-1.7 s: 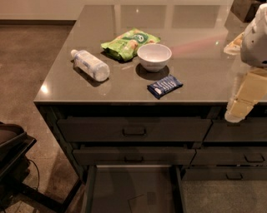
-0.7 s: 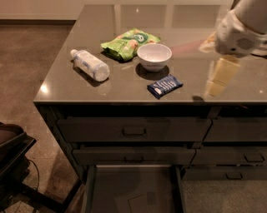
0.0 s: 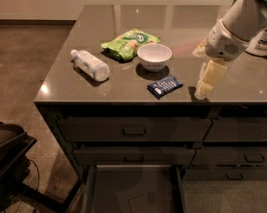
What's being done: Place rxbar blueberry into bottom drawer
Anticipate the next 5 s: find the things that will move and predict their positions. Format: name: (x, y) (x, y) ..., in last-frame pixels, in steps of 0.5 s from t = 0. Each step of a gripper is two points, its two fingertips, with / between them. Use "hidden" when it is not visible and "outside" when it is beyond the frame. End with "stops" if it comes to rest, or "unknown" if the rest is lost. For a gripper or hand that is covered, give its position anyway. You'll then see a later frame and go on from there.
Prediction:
robot gripper with tan fingers: (199, 97)/(194, 54) (193, 95)/(193, 55) (188, 94)/(189, 57) (181, 96)/(184, 60) (171, 103)/(180, 63) (172, 103)/(180, 64) (171, 104)/(179, 64) (167, 105)/(174, 69) (166, 104)/(172, 71) (165, 103)/(170, 73) (165, 103)/(169, 74)

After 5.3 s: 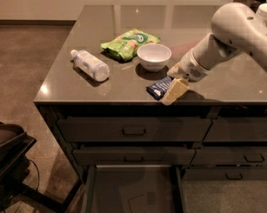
blue rxbar snack bar: (164, 88) (162, 90) (161, 90) (169, 99) (186, 115) (192, 136) (185, 149) (183, 154) (174, 170) (166, 186) (163, 192)
robot gripper with tan fingers: (165, 103)/(169, 74) (164, 97)/(166, 80) (164, 96)/(165, 82) (172, 101)/(172, 90) (187, 106)/(186, 102) (196, 128)/(197, 123) (190, 141)/(192, 137) (187, 147)/(189, 143) (179, 165)/(180, 161) (171, 183)/(171, 178) (167, 189)/(168, 185)

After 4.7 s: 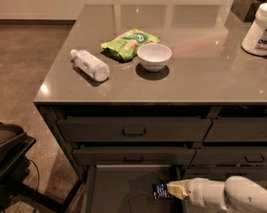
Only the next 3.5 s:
blue rxbar snack bar: (163, 191) (163, 192) (162, 192) (157, 196) (154, 199) (153, 200) (152, 202) (151, 205)
robot gripper with tan fingers: (168, 188)/(168, 184) (167, 189)/(167, 185) (166, 190)/(166, 186) (160, 193)/(160, 190) (157, 197)/(157, 193) (155, 198)/(156, 195) (152, 198)/(155, 195) (150, 198)/(155, 195)

